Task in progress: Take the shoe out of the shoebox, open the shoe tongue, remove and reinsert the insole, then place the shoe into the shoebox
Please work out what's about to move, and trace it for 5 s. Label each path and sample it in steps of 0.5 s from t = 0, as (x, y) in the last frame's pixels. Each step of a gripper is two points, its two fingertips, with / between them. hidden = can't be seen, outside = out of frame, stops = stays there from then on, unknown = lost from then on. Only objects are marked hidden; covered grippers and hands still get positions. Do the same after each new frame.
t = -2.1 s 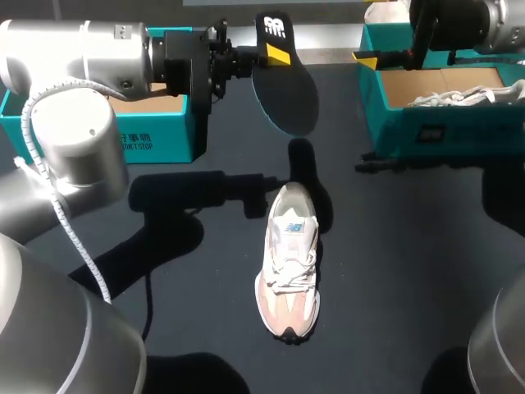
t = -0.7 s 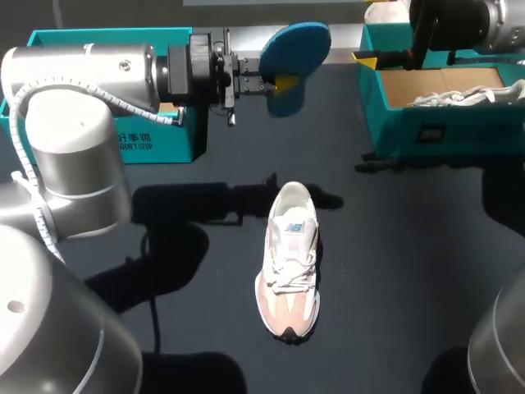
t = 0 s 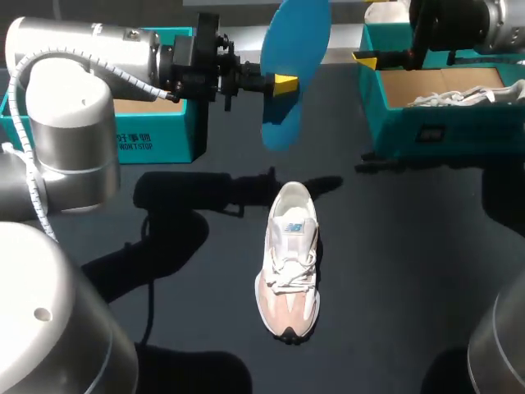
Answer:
black and blue insole: (293, 68) (291, 70) (285, 76) (281, 81) (285, 85) stops
robot's left gripper: (296, 83)/(296, 85) (295, 81)/(296, 83) (290, 79)/(290, 79) (288, 81)/(288, 79) (291, 80)/(292, 78) stops
robot's right gripper: (361, 6)/(353, 58) (361, 6)/(353, 58) (361, 6)/(353, 58) (361, 6)/(353, 58) (361, 6)/(353, 58) (360, 9)/(352, 60) outside/(361, 48) outside/(367, 34) (283, 22)/(326, 48) (284, 37)/(332, 46) (277, 43)/(327, 48)

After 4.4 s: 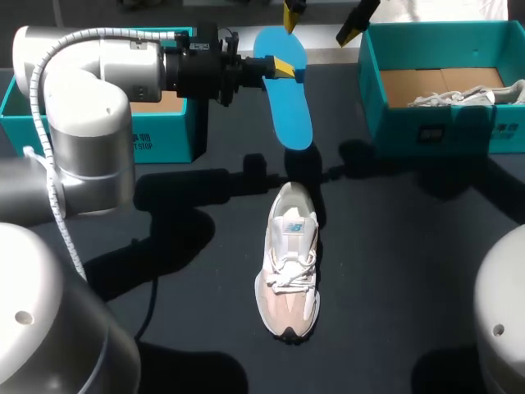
black and blue insole: (285, 86) (285, 86) (285, 86) (285, 86) (285, 86) (285, 86) (285, 86) (285, 85) (285, 79) (285, 72) (288, 66)
robot's right gripper: (288, 37)/(334, 48) (277, 43)/(327, 48) (271, 26)/(320, 39) (303, 13)/(339, 42) (315, 17)/(336, 51) (331, 28)/(334, 66) (337, 41)/(327, 80) (342, 44)/(333, 83) stops

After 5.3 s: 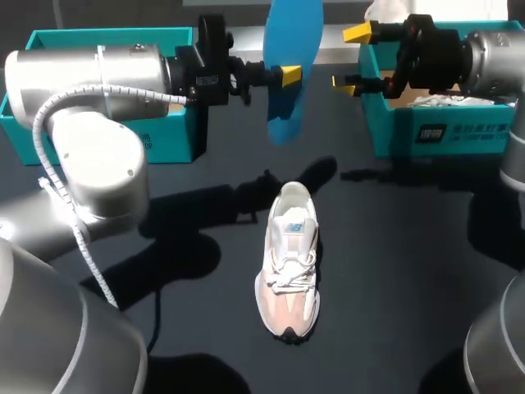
black and blue insole: (292, 62) (296, 70) (300, 69) (302, 85) (293, 92) (286, 97) (284, 92) (285, 83) (294, 78) (302, 78) (303, 78)
robot's left gripper: (298, 73)/(299, 75) (299, 91)/(300, 93) (298, 84)/(298, 88) (299, 86)/(299, 90) (297, 94)/(297, 98) (286, 90)/(285, 92) (286, 87)/(285, 90) (287, 73)/(287, 76) (296, 70)/(295, 72) (303, 72)/(303, 75) (304, 69)/(304, 72)
robot's right gripper: (341, 44)/(332, 83) (341, 44)/(333, 83) (341, 44)/(332, 83) (341, 43)/(332, 82) (341, 43)/(332, 82) (341, 43)/(332, 82) (341, 43)/(332, 82) (330, 62)/(321, 102) (319, 77)/(315, 97) (304, 82)/(302, 99) (303, 88)/(302, 94)

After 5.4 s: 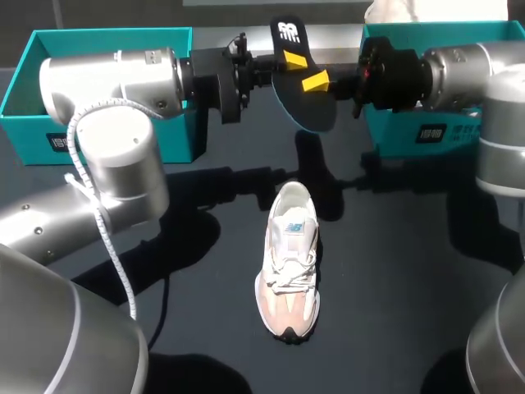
black and blue insole: (303, 77) (308, 71) (313, 66) (324, 67) (326, 68) (326, 69) (314, 81) (314, 85) (316, 85) (315, 92) (317, 111)
robot's left gripper: (305, 68)/(305, 72) (297, 63)/(296, 102) (272, 83)/(266, 131) (252, 112)/(248, 161) (255, 112)/(250, 162) (255, 112)/(250, 162) (257, 128)/(254, 177) (261, 131)/(259, 179) (262, 130)/(261, 178) (263, 142)/(256, 188) (263, 156)/(253, 200)
robot's right gripper: (302, 92)/(302, 93) (305, 82)/(305, 83) (314, 90)/(313, 91) (324, 92)/(324, 92) (325, 94)/(325, 94) (325, 94)/(325, 94) (310, 114)/(310, 114) (314, 114)/(314, 114) (316, 114)/(316, 114) (312, 121)/(312, 121) (313, 142)/(313, 141)

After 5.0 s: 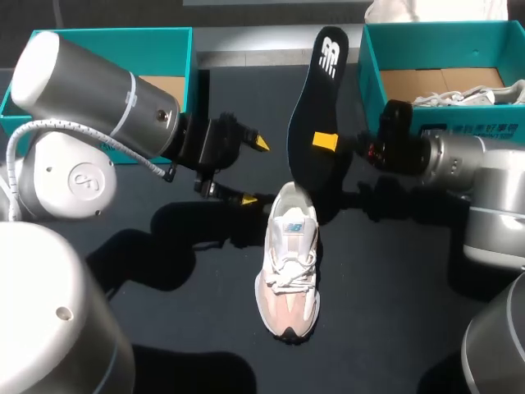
black and blue insole: (317, 111) (319, 120) (317, 128) (312, 135) (307, 143) (303, 157) (299, 168) (298, 177) (296, 181) (295, 183) (294, 185)
robot's left gripper: (263, 156)/(253, 200) (259, 173)/(250, 217) (266, 180)/(256, 222) (269, 180)/(261, 222) (268, 185)/(262, 227) stops
robot's right gripper: (313, 142)/(313, 141) (316, 152)/(316, 152) (316, 159)/(316, 159) (310, 166)/(310, 165) (302, 173)/(302, 172) (300, 184)/(300, 184) (295, 198)/(295, 198) (297, 209)/(297, 209) (296, 207)/(297, 205) (294, 194)/(295, 189) (292, 197)/(292, 196)

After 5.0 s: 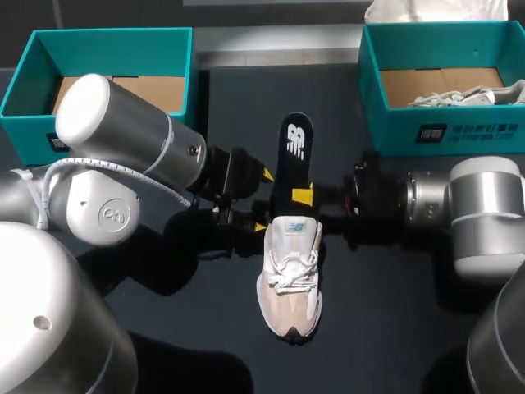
black and blue insole: (294, 185) (294, 191) (295, 197) (295, 203) (295, 218) (296, 215) (297, 212) (296, 217) (296, 224) (297, 231) (296, 233)
robot's right gripper: (292, 197)/(292, 196) (294, 215)/(294, 214) (295, 200)/(295, 194) (295, 198)/(295, 197) (297, 213)/(297, 212) (298, 195)/(298, 191) (298, 198)/(299, 191) (294, 196)/(295, 192) (291, 209)/(291, 208) (296, 212)/(296, 210) (295, 208)/(295, 207)

